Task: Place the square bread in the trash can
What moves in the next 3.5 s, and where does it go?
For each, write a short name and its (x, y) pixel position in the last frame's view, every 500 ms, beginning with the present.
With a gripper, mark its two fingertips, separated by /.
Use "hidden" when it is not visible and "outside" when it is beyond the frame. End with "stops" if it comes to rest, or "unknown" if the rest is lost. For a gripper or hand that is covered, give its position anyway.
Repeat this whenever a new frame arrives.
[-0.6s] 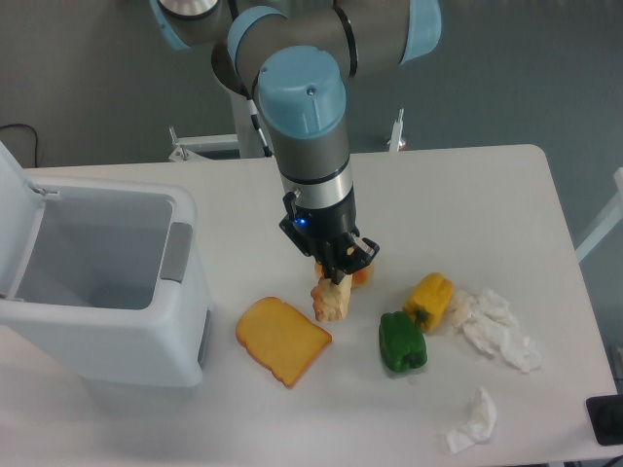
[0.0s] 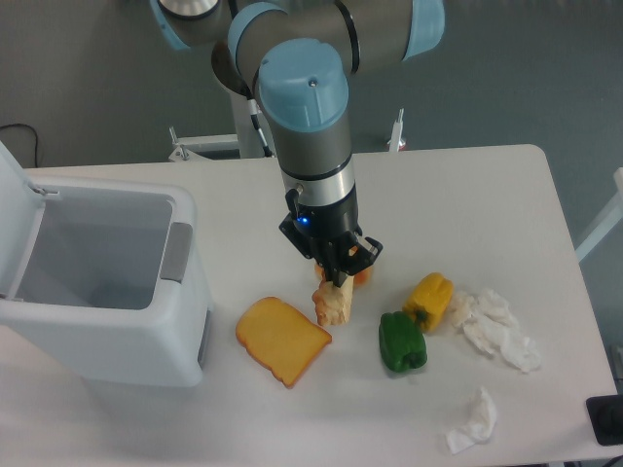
golden braided bread piece: (333, 297) (300, 277) (266, 258) (219, 242) (123, 234) (97, 235) (107, 267) (103, 319)
gripper: (344, 282)/(336, 279) (343, 281)/(335, 279) (319, 255)/(308, 255) (230, 220)/(218, 220) (128, 212)/(113, 209) (112, 216)/(83, 209) (119, 219)/(74, 208) (121, 227)/(73, 214)

